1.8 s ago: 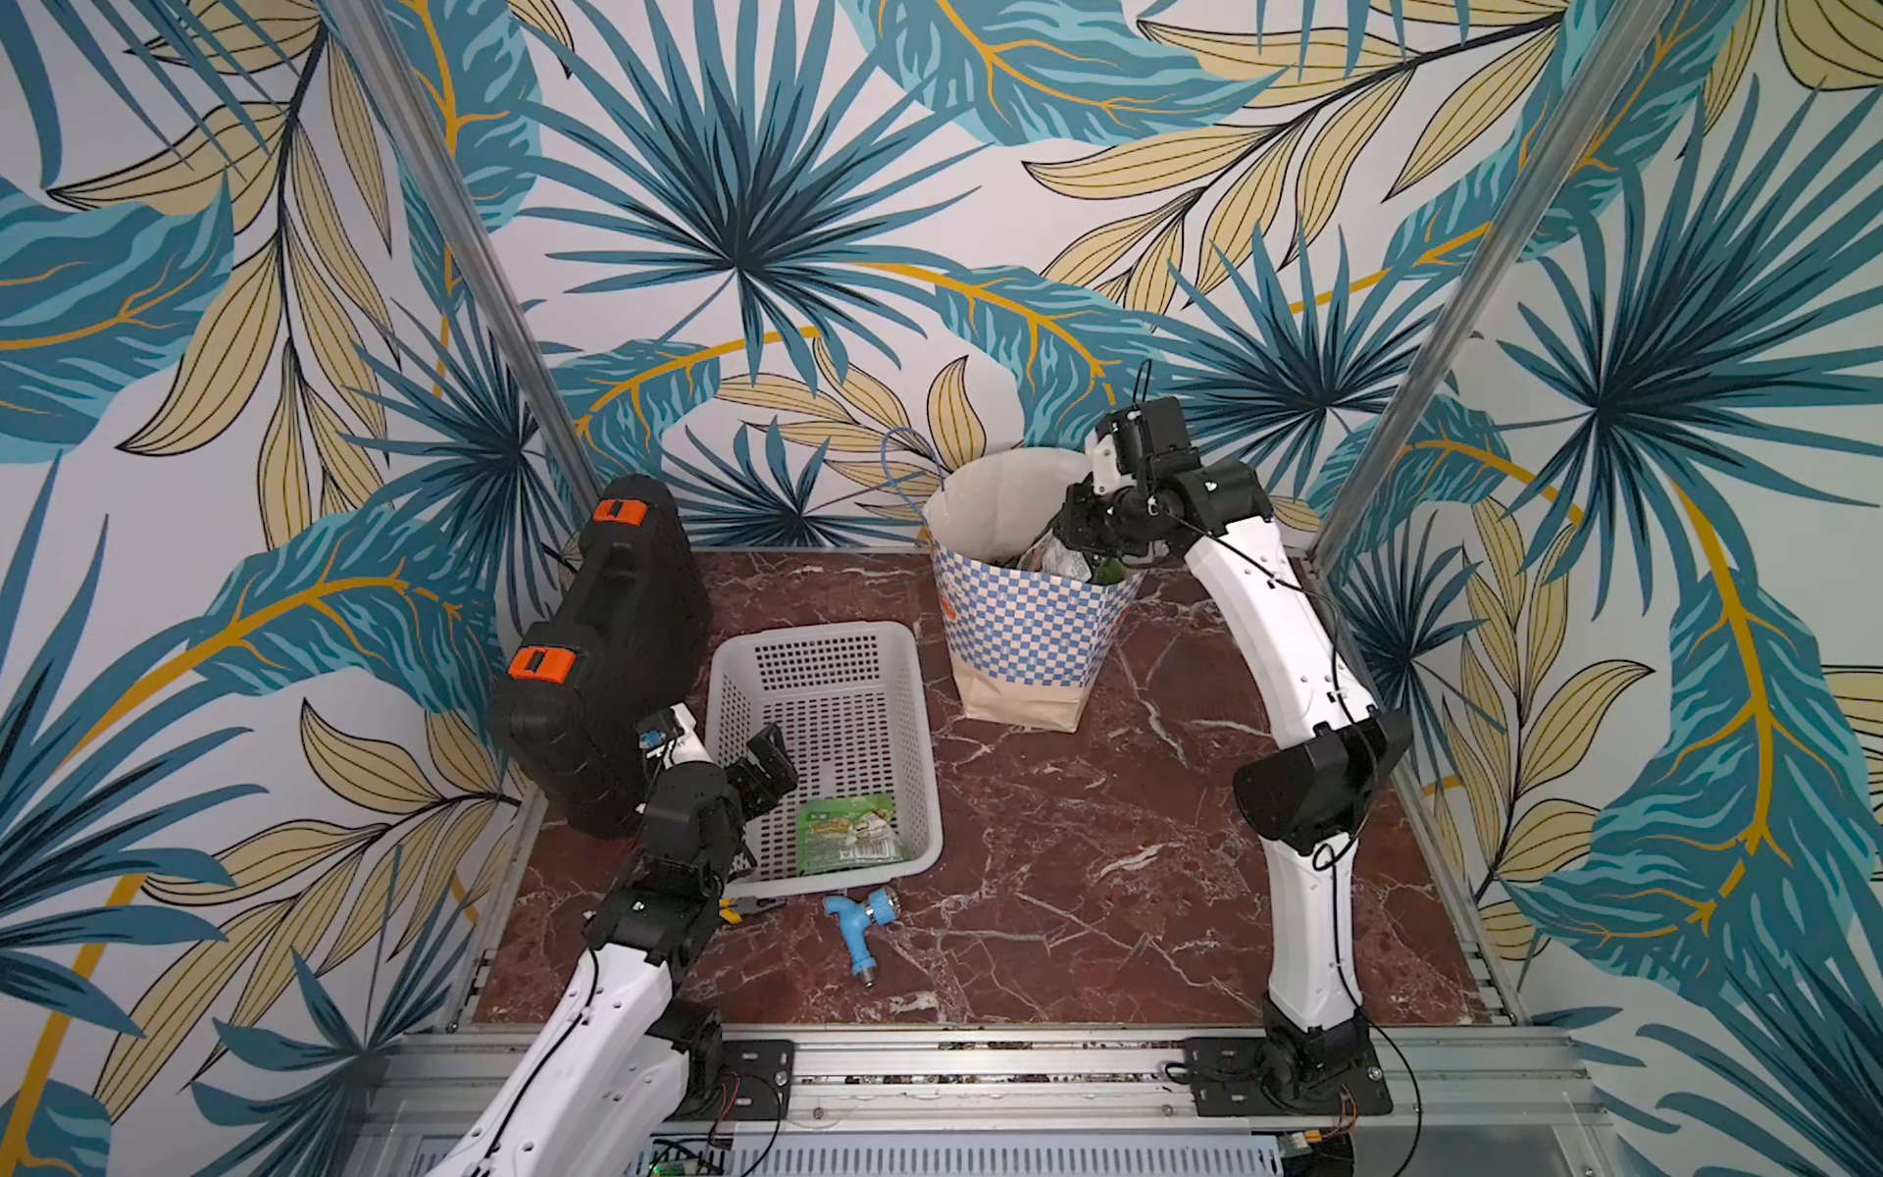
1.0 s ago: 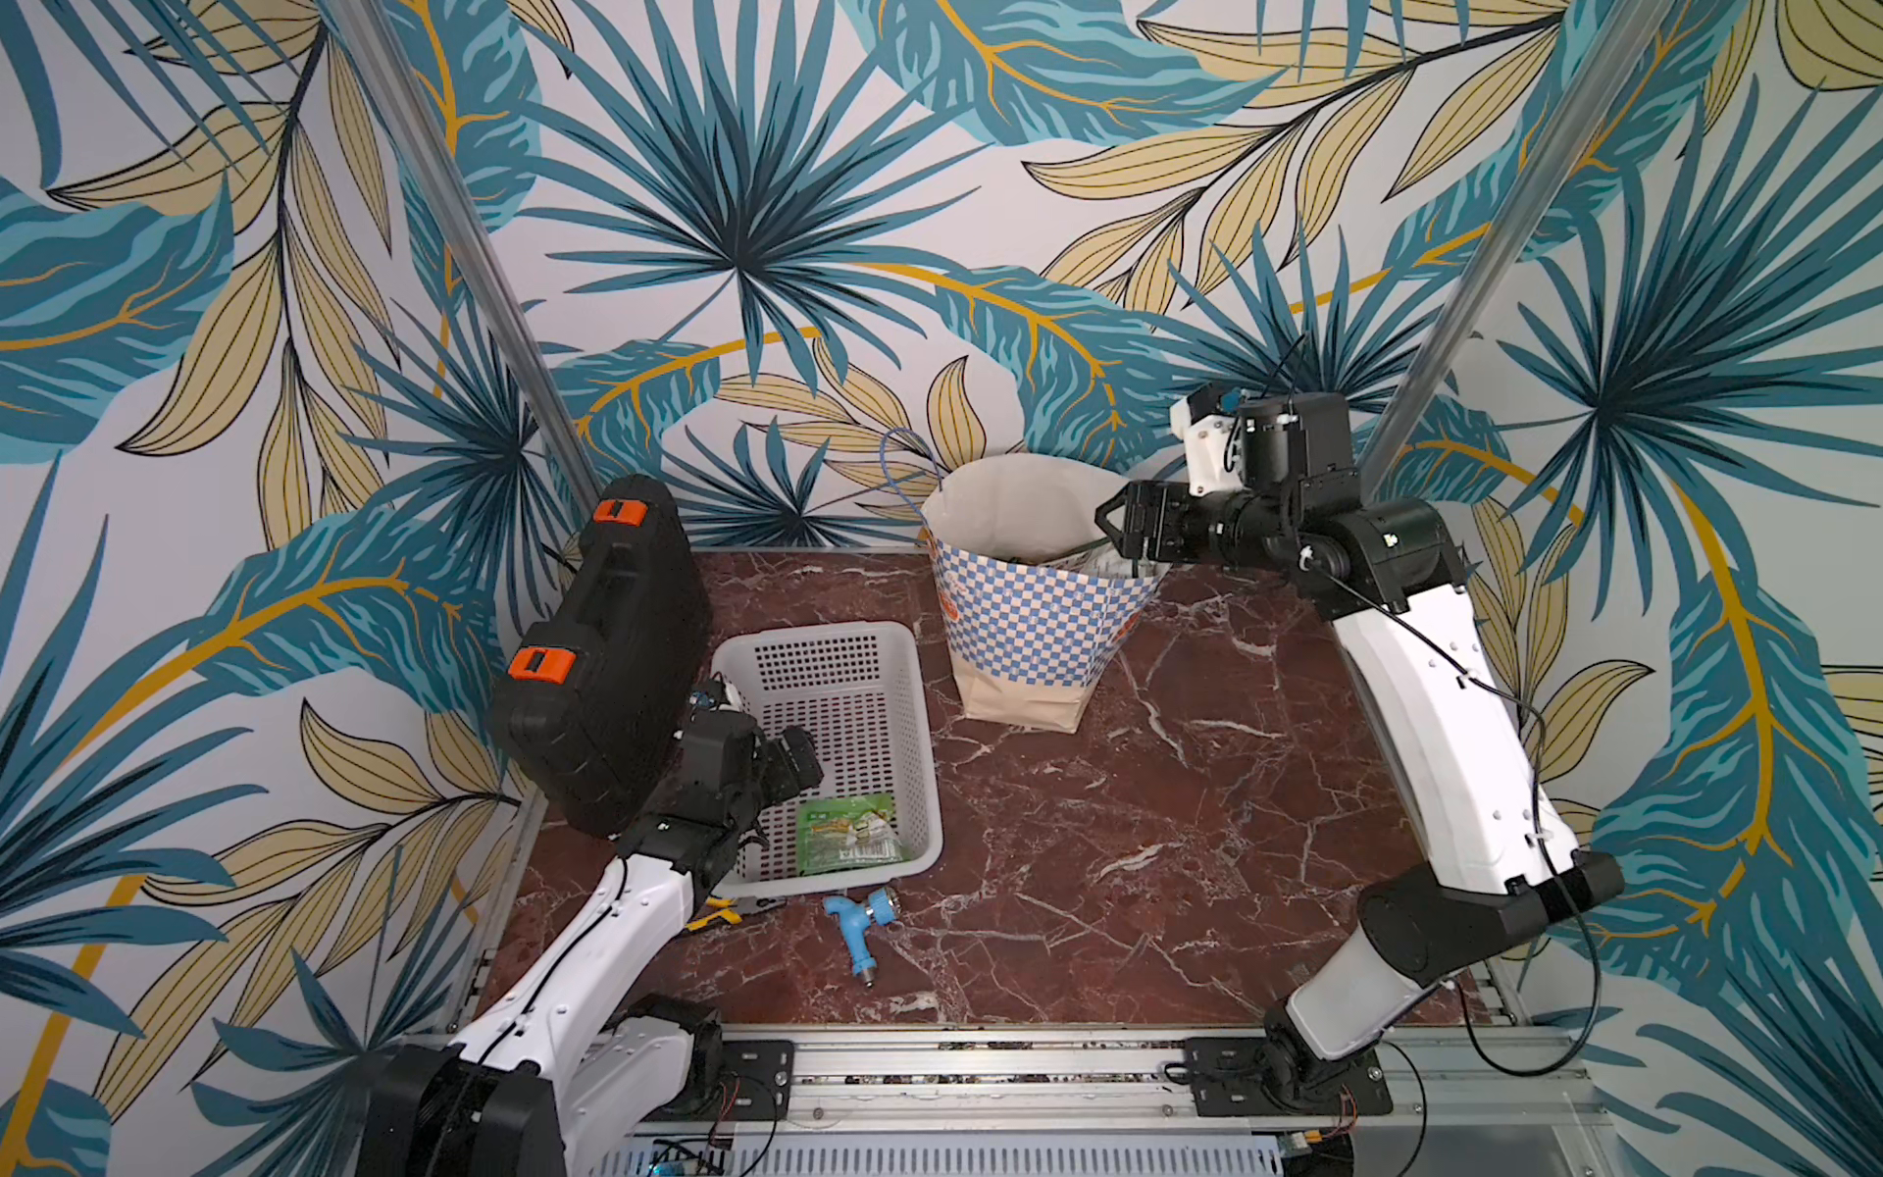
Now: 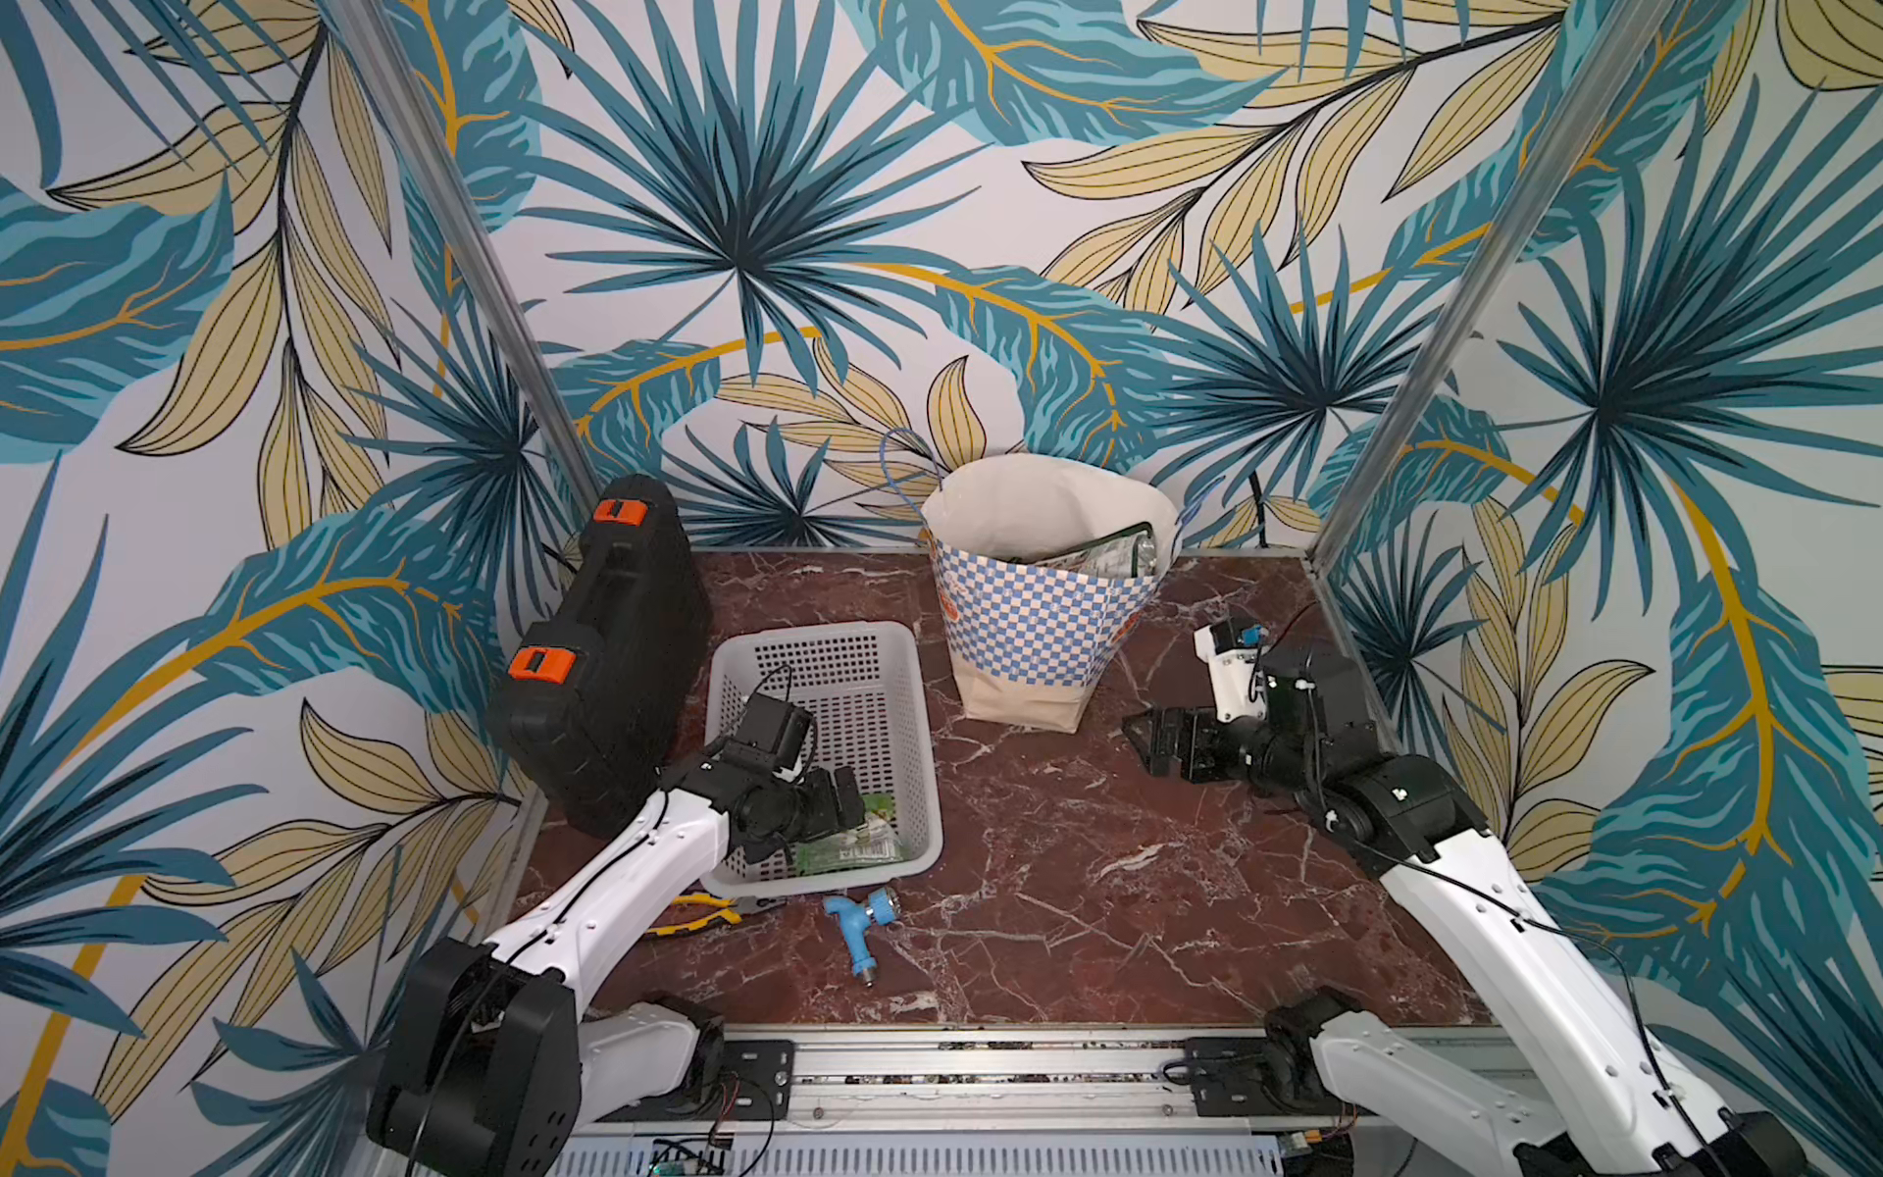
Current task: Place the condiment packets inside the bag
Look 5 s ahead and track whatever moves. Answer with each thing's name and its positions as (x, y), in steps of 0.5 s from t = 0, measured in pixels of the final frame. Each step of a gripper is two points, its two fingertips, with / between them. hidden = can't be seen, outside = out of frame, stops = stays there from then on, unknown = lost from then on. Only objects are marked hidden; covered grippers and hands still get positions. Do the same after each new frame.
light green condiment packet: (847, 833) (849, 836) (873, 823) (864, 773) (879, 689) (937, 558) (983, 461) (996, 489) (1003, 554) stops
robot's left gripper: (792, 835)/(863, 808) (775, 877)/(846, 841) (848, 846)/(887, 813) (858, 795)/(860, 794) (861, 673)/(863, 672) (926, 528)/(928, 527) (982, 437)/(984, 437) (987, 475)/(1027, 473) (978, 412)/(1069, 429) (865, 415)/(947, 414) (877, 452)/(916, 435)
robot's right gripper: (1125, 723)/(1195, 719) (1121, 725)/(1191, 721) (1121, 724)/(1191, 719) (1126, 731)/(1196, 726) (1133, 732)/(1204, 729) (1145, 734)/(1217, 733) (1151, 743)/(1223, 742) (1150, 745)/(1224, 745) (1160, 637)/(1240, 648) (1200, 521)/(1266, 558) (1180, 472)/(1220, 504)

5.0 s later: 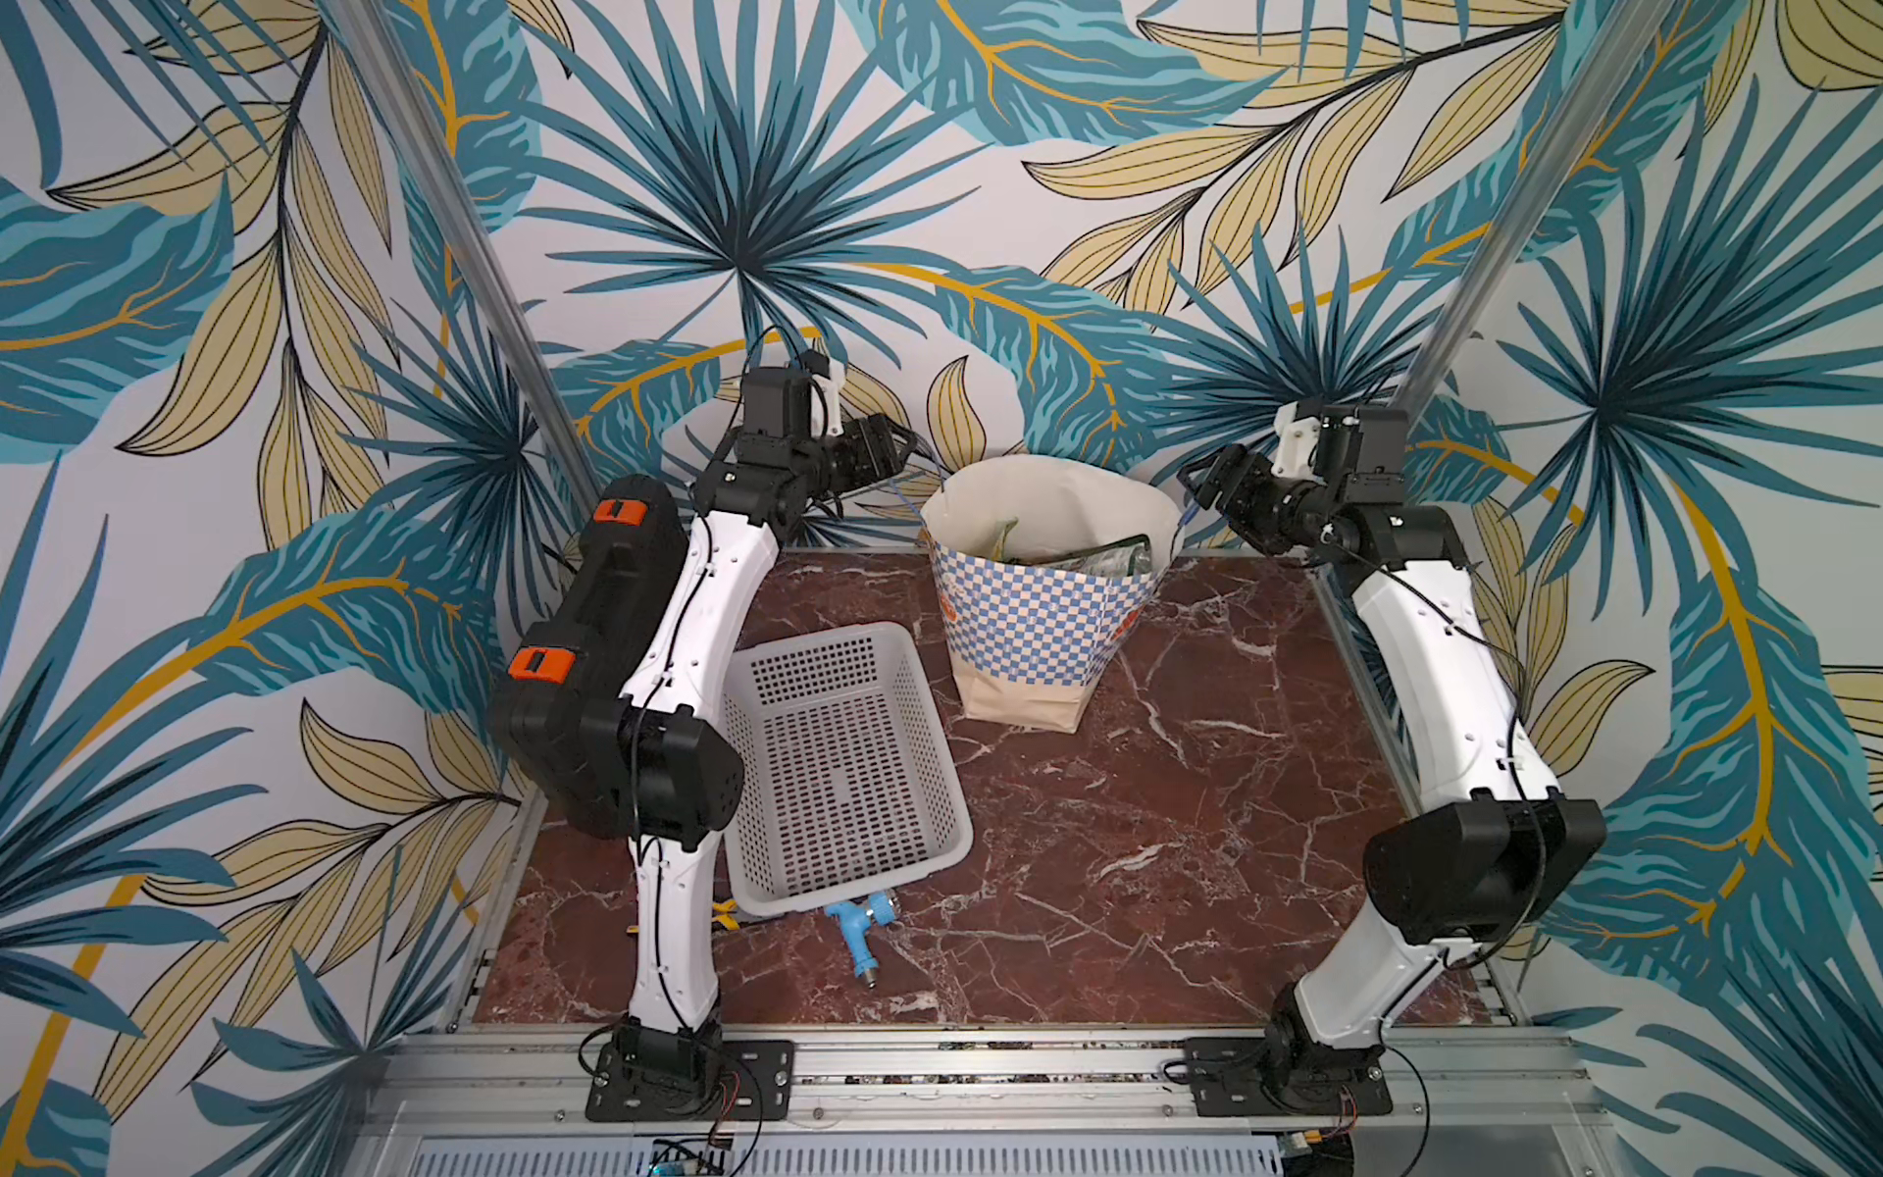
light green condiment packet: (1006, 562) (1006, 562) (1006, 562) hidden (1030, 689) (1019, 699) (994, 689) (975, 689) stops
dark green condiment packet: (1089, 577) (1089, 577) (1088, 580) (1123, 582) (1107, 680) (1084, 724) (1052, 706) stops
yellow condiment packet: hidden hidden hidden hidden (1024, 700) (1019, 705) (995, 692) (973, 700) stops
blue checkered bag: (1041, 588) (1041, 588) (1047, 591) (1092, 612) (1075, 691) (1054, 718) (1027, 702) stops
robot's left gripper: (874, 453)/(916, 436) (912, 436)/(921, 431) (941, 430)/(942, 429) (1083, 460)/(1085, 459) (1088, 504)/(1089, 503) (1054, 570)/(1056, 570) (1026, 562)/(1027, 562) (993, 568)/(995, 568) (980, 551)/(1020, 546) (877, 587)/(954, 580) (784, 629)/(872, 624)
robot's right gripper: (1181, 474)/(1222, 506) (1182, 470)/(1203, 487) (1187, 459)/(1188, 460) (1122, 444)/(1123, 445) (1154, 513)/(1155, 514) (1098, 581)/(1098, 581) (1062, 583)/(1063, 584) (1027, 591)/(1028, 591) (1039, 594)/(1055, 598) (1089, 613)/(1148, 618) (1162, 649)/(1244, 653)

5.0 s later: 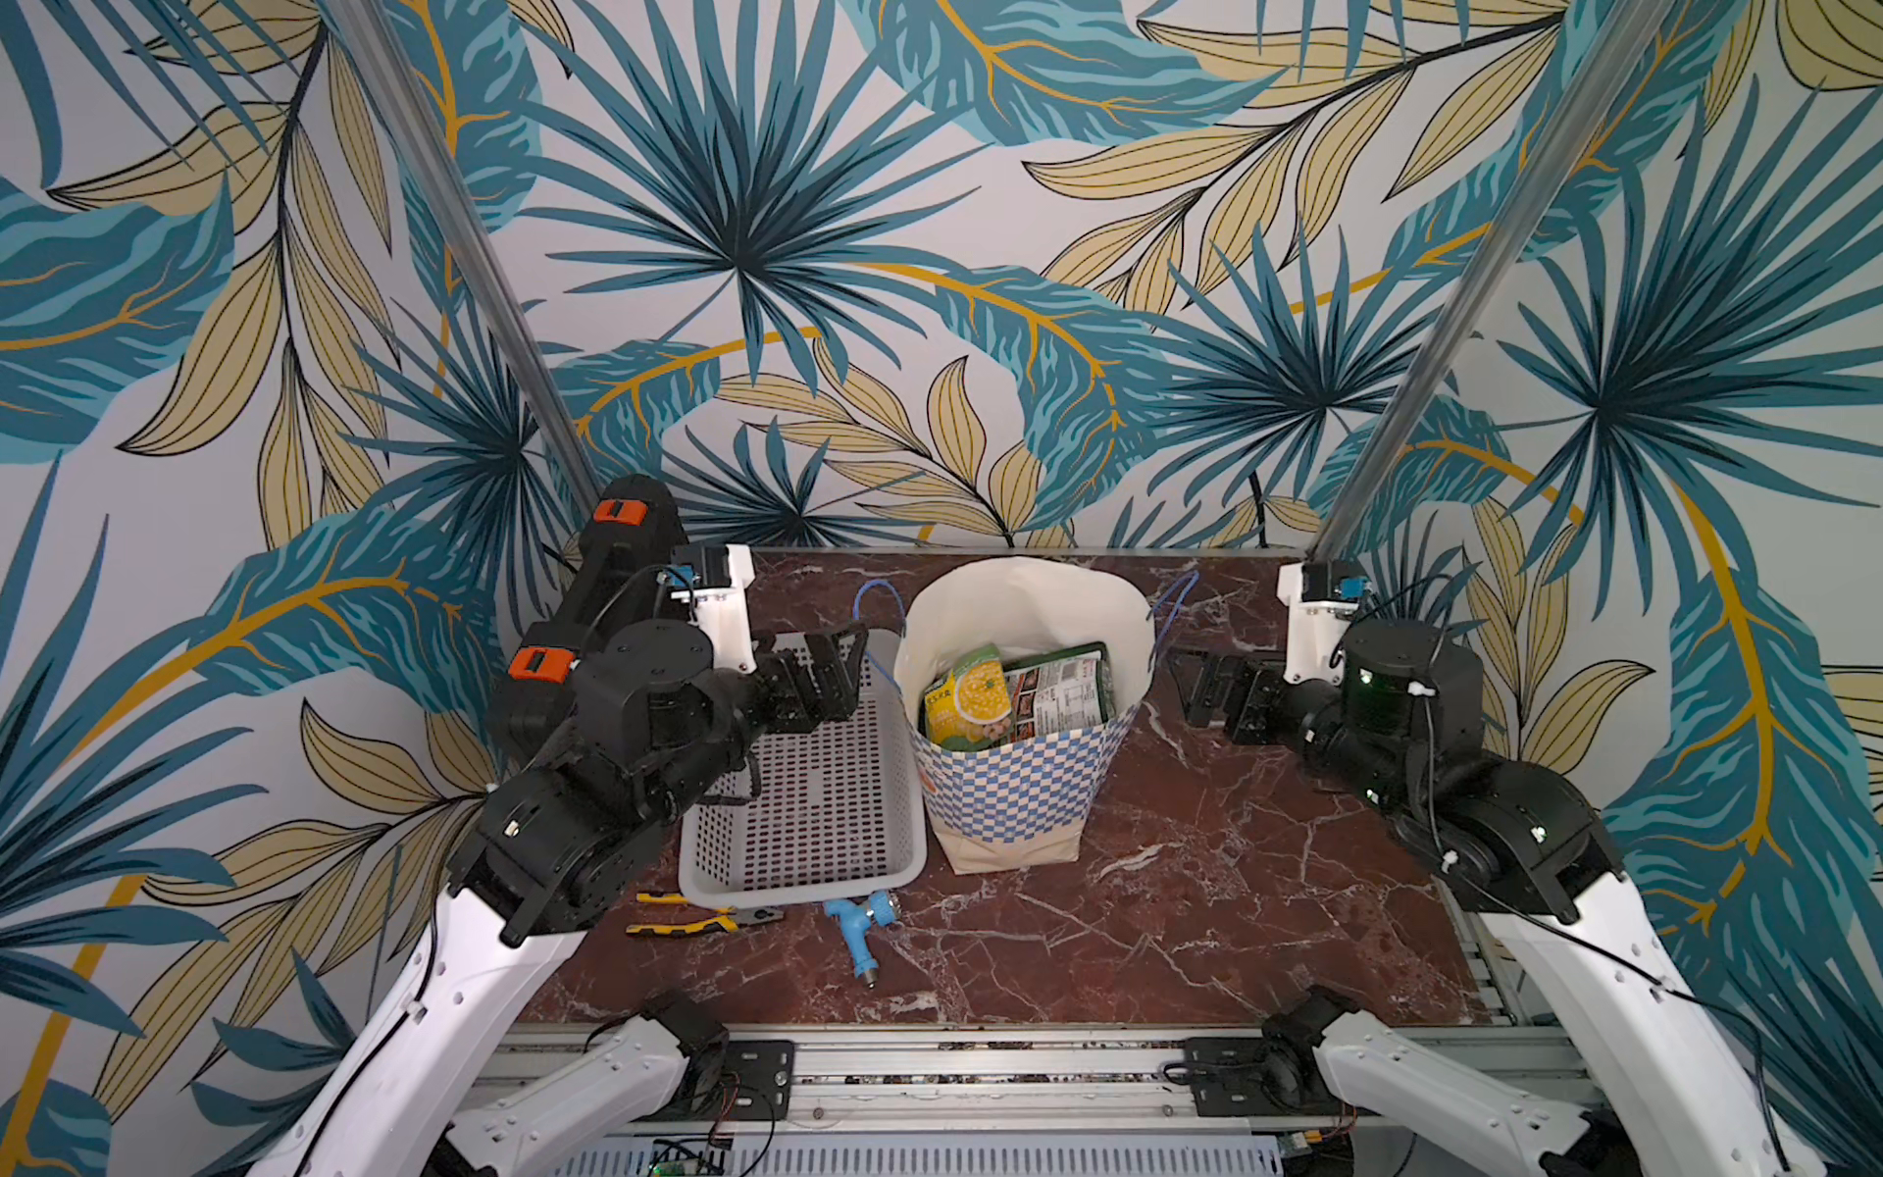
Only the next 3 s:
robot's left gripper: (777, 634)/(865, 628) (715, 752)/(803, 734) (727, 747)/(813, 740) (698, 728)/(777, 722) (702, 717)/(780, 721) (731, 703)/(803, 716) (727, 698)/(799, 708)
robot's right gripper: (1169, 651)/(1252, 656) (1239, 717)/(1336, 728) (1208, 738)/(1297, 747) (1230, 717)/(1310, 740) (1223, 707)/(1299, 729) (1203, 706)/(1277, 720) (1200, 700)/(1273, 712)

